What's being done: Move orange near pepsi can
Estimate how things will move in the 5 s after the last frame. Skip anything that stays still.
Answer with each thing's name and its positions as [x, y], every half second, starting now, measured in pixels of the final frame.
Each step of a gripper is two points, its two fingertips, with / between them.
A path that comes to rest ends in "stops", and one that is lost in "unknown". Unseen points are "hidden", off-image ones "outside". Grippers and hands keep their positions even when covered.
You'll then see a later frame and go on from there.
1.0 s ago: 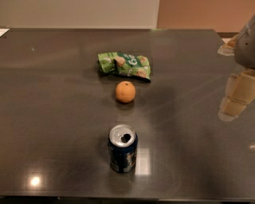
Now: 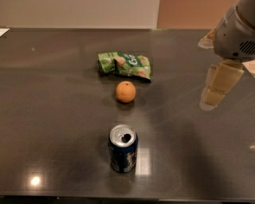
orange: [126, 92] [126, 92] [126, 92] [126, 92] [125, 93] [125, 94] [125, 94] [128, 97] [132, 99] [139, 107] [147, 116]
robot gripper: [206, 108]/[200, 45] [182, 105]/[179, 47] [153, 108]/[155, 57] [138, 111]/[139, 66] [129, 110]/[131, 73] [124, 107]/[126, 79] [120, 104]/[121, 85] [124, 106]/[123, 87] [129, 108]/[126, 89] [137, 118]/[131, 98] [146, 127]/[138, 106]

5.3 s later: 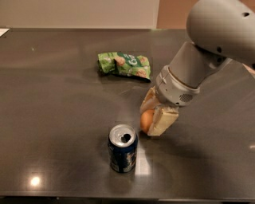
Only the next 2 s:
orange: [152, 122] [154, 128] [155, 132] [154, 135] [152, 137]
robot gripper: [152, 134]/[142, 112] [155, 141]/[143, 117] [157, 146]/[144, 122] [160, 154]/[141, 119] [172, 171]/[137, 106]

